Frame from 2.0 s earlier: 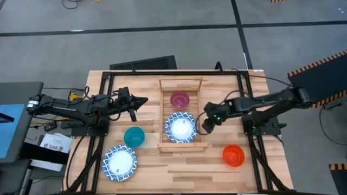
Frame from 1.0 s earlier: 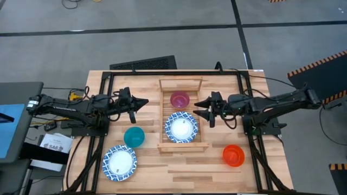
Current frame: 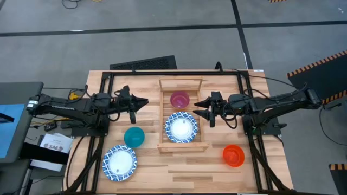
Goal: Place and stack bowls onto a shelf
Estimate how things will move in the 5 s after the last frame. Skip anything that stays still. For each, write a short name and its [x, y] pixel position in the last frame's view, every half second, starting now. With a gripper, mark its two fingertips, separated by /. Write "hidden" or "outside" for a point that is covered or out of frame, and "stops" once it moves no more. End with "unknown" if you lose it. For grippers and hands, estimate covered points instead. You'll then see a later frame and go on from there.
teal bowl: [134, 137] [134, 137] [134, 137] [139, 128] [146, 116] [157, 102] [173, 100] [181, 99] stops
robot's left gripper: [148, 99]/[149, 101] [135, 118]/[136, 124] [136, 124]/[136, 130] [137, 129]/[137, 130] [143, 114]/[143, 114] [154, 94]/[154, 94] [173, 91]/[173, 91] [174, 93]/[174, 93] [174, 94]/[174, 94] [174, 93]/[176, 93] [175, 89]/[180, 92]
robot's right gripper: [193, 111]/[194, 105] [193, 111]/[194, 105] [193, 111]/[194, 105] [193, 111]/[194, 105] [193, 111]/[194, 105] [197, 105]/[197, 99] stops

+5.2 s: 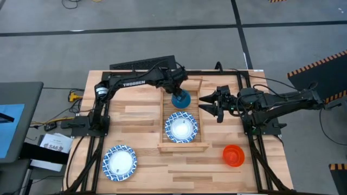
robot's left gripper: [174, 89]/[178, 93] [180, 95]/[180, 95] [176, 96]/[176, 96] [175, 92]/[175, 92] [174, 92]/[174, 92] [173, 93]/[173, 93] [171, 93]/[171, 93] [162, 110]/[162, 110] stops
robot's right gripper: [199, 106]/[199, 99] [199, 106]/[199, 100] [199, 106]/[199, 100] [199, 106]/[199, 100] [198, 106]/[198, 100] [198, 106]/[198, 100] [198, 106]/[198, 100] [198, 104]/[198, 98] [198, 104]/[198, 98] [205, 121]/[207, 117] [231, 148]/[235, 143]

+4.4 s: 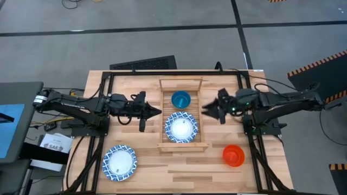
orange bowl: [234, 155] [234, 155] [234, 156] [234, 156] [231, 152] [211, 126] [187, 100] [183, 100] [180, 96] stops
robot's right gripper: [201, 112]/[202, 108] [229, 147]/[233, 142] [233, 151]/[237, 145] [234, 149]/[236, 145] [238, 148]/[238, 148] [214, 119]/[214, 119] [194, 96]/[194, 96] [189, 99]/[190, 99] [188, 95]/[188, 95] [187, 96]/[189, 96] [187, 98]/[192, 96]

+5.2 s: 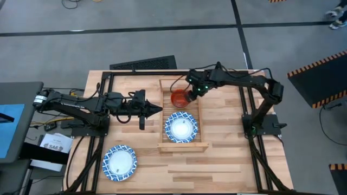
robot's left gripper: [162, 108]/[162, 108] [162, 107]/[162, 107] [162, 106]/[162, 106] [162, 106]/[162, 106] [162, 106]/[162, 106] [162, 106]/[162, 106] [162, 106]/[162, 106] [159, 107]/[159, 110] [143, 133]/[142, 141] [133, 144]/[131, 152] [130, 145]/[128, 153]
robot's right gripper: [189, 99]/[195, 96] [206, 119]/[211, 115] [198, 117]/[200, 112] [197, 116]/[198, 109] [197, 117]/[198, 109] [197, 114]/[197, 110] [197, 113]/[197, 111] stops

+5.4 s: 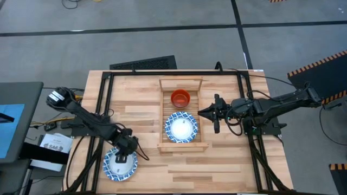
blue and white patterned bowl: [119, 163] [123, 164] [148, 131] [175, 119] [183, 122] [183, 124] [182, 126] stops
robot's left gripper: [130, 148]/[129, 154] [129, 152]/[129, 152] [141, 116]/[141, 116] [175, 108]/[175, 108] [178, 114]/[178, 114] [179, 113]/[180, 114] [175, 104]/[178, 108] [164, 93]/[167, 98] [151, 101]/[151, 107] [151, 100]/[151, 106] [149, 97]/[150, 102]

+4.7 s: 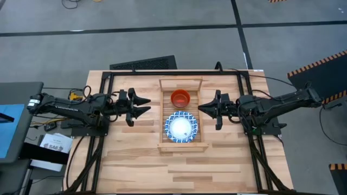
robot's left gripper: [151, 100]/[151, 106] [146, 98]/[146, 99] [136, 99]/[136, 99] [130, 103]/[130, 103] [135, 112]/[135, 112] [137, 114]/[137, 114] stops
robot's right gripper: [198, 108]/[198, 107] [198, 108]/[198, 107] [198, 108]/[198, 107] [198, 108]/[198, 107] [198, 110]/[198, 109] [198, 111]/[198, 110] [209, 122]/[209, 122] [215, 118]/[215, 118] [216, 123]/[216, 123] [216, 125]/[216, 123] [218, 118]/[218, 116]

